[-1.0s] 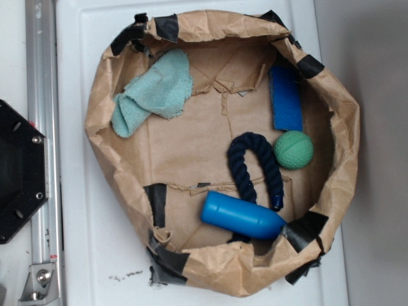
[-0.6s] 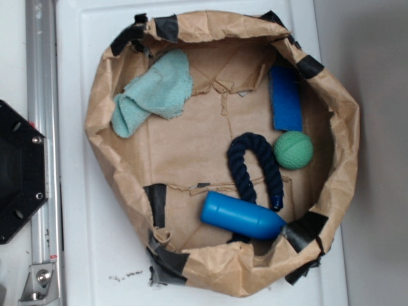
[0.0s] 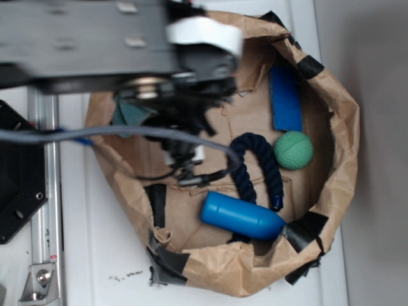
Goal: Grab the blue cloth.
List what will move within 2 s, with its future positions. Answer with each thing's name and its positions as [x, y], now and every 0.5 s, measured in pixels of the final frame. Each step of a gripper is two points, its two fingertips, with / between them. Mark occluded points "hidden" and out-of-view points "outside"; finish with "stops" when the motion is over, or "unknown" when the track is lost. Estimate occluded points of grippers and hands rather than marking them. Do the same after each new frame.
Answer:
light blue cloth: [154, 93] [154, 93] [154, 93] [153, 93] [144, 102]
robot's right gripper: [179, 74]/[190, 147] [179, 101]/[182, 159] [151, 83]/[153, 131] [153, 91]/[155, 115] [167, 113]/[168, 130]

